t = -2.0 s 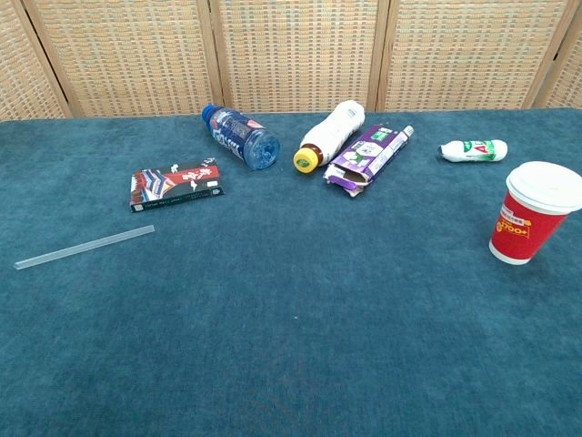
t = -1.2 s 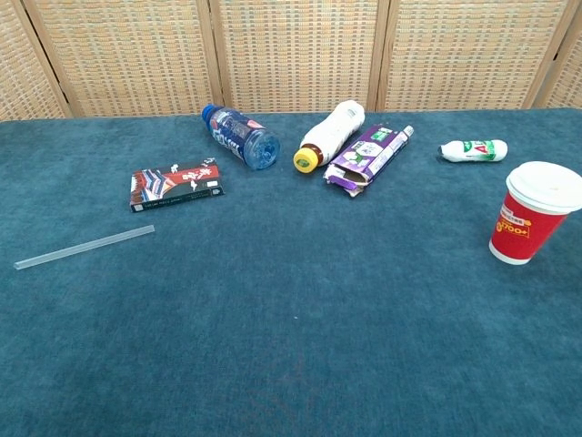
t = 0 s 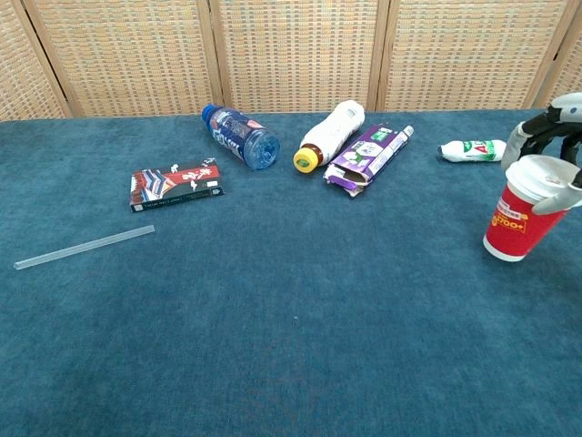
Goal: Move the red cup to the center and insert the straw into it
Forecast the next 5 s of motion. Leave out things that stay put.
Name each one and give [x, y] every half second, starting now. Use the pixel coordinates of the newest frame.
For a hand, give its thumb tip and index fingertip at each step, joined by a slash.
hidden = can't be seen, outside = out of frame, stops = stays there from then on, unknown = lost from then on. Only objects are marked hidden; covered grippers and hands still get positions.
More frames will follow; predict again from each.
red paper cup with white lid: [530, 206] [430, 153] [282, 185] [267, 231] [268, 240] stops
left robot hand: outside outside outside outside outside outside outside outside [60, 210]/[72, 169] [111, 217]/[112, 197] [123, 233]/[123, 216]
right robot hand: [534, 210]/[505, 169] [436, 157]/[402, 111] [276, 192]/[244, 146] [260, 242]/[230, 195] [264, 251]/[219, 190] [324, 184]/[248, 96] outside outside outside outside outside

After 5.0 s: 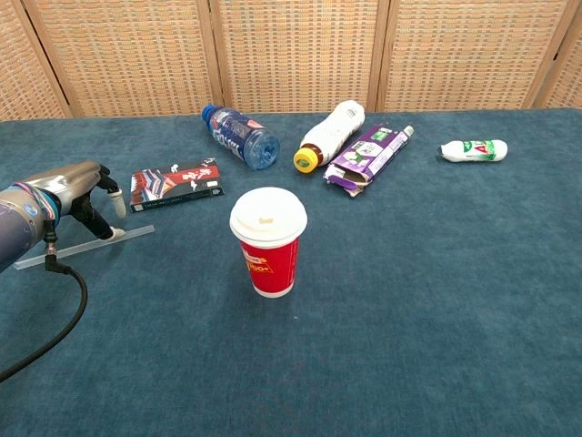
clear plastic straw: [85, 247] [88, 252] [93, 254] [98, 259] [98, 262] [97, 265] [92, 263] [105, 216] [152, 93] [190, 64] [223, 91]
left robot hand: [123, 233]/[123, 216] [135, 242]/[135, 227] [145, 248]/[148, 234] [160, 260]/[163, 244] [163, 263]/[163, 247] [163, 262]/[158, 250] [157, 260]/[151, 250] [171, 200]/[166, 190] [178, 43]/[171, 37] [181, 1]/[173, 0] [222, 4]/[214, 0]

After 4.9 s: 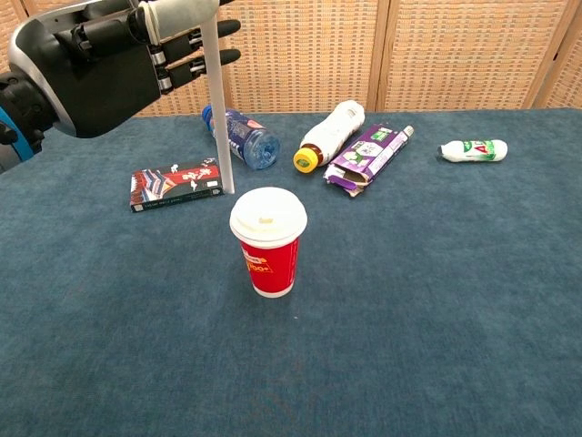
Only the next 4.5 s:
clear plastic straw: [217, 89] [244, 98] [253, 106] [256, 116] [259, 133] [260, 149] [261, 180] [264, 204] [265, 220] [264, 221]
left robot hand: [216, 3]/[208, 0] [246, 8]/[237, 0] [257, 23]/[246, 5] [261, 32]/[249, 15] [263, 51]/[254, 34] [266, 72]/[256, 56] [263, 104]/[255, 82] [235, 84]/[236, 42] [145, 99]/[146, 11] [37, 138]/[27, 0]

